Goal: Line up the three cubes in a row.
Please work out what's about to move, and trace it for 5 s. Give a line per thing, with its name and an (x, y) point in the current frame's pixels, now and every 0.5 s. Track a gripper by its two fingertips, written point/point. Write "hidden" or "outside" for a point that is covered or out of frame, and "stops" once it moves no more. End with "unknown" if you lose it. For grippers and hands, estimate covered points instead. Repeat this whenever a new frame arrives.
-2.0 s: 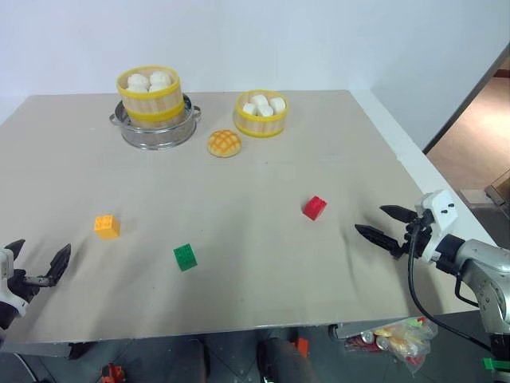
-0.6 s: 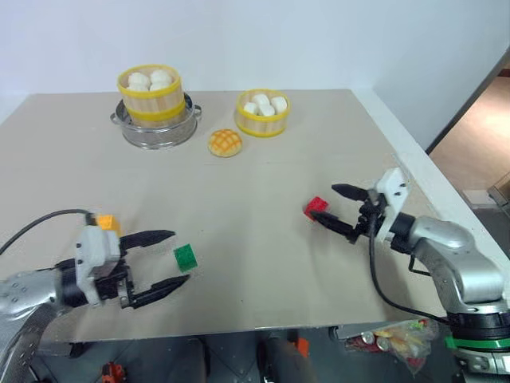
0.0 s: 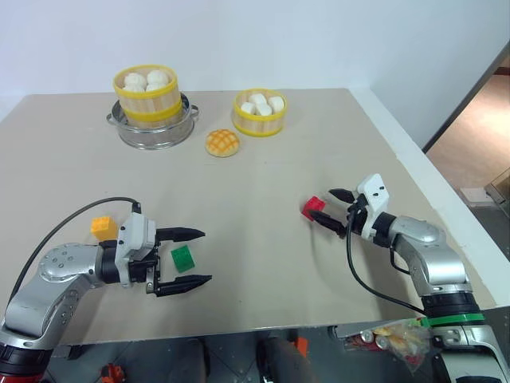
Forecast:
red cube: (315, 207) (308, 209) (290, 213) (262, 235) stops
green cube: (185, 257) (181, 258) (179, 259) (179, 259) (179, 259) (179, 259) (179, 259) (177, 255) (206, 241) (220, 240) (222, 231)
left gripper: (206, 234)/(212, 277) (203, 236)/(210, 278) (198, 239)/(206, 281) (186, 242)/(194, 285) (186, 239)/(195, 282) (174, 233)/(186, 272) (175, 236)/(189, 269) (178, 244)/(192, 263) (210, 232)/(220, 251) (226, 232)/(233, 251) (229, 224)/(234, 242)
right gripper: (328, 191)/(308, 211) (315, 196)/(299, 211) (292, 202)/(281, 216) (256, 223)/(256, 244) (253, 223)/(256, 249) (252, 205)/(255, 239) (251, 196)/(251, 233) (250, 191)/(250, 230) (253, 184)/(251, 223) (256, 184)/(254, 222) (257, 188)/(256, 225)

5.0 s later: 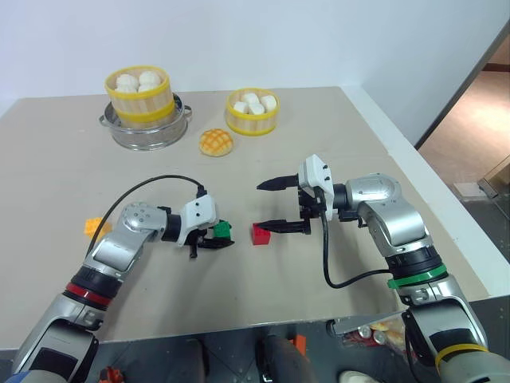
yellow cube: (97, 230) (97, 230) (97, 230) (97, 230) (97, 230) (97, 230) (97, 230) (99, 229) (169, 235) (176, 243) (187, 242)
left gripper: (229, 224)/(234, 242) (232, 227)/(236, 245) (229, 222)/(234, 251) (200, 207)/(209, 239) (112, 161)/(145, 177) (63, 194)/(108, 188) (76, 220)/(118, 216) (84, 226)/(108, 221) (166, 227)/(178, 239) (176, 233)/(184, 249) (189, 231)/(194, 248)
right gripper: (257, 188)/(256, 225) (258, 188)/(257, 227) (261, 189)/(259, 227) (261, 189)/(259, 227) (262, 187)/(261, 225) (260, 183)/(259, 220) (253, 170)/(252, 207) (258, 172)/(256, 209) (257, 172)/(255, 209) (262, 171)/(259, 208) (266, 171)/(262, 208)

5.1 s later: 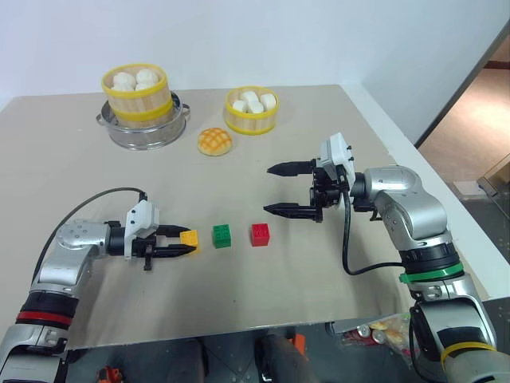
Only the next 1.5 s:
left gripper: (191, 231)/(196, 248) (190, 228)/(194, 252) (188, 224)/(190, 256) (182, 211)/(186, 246)

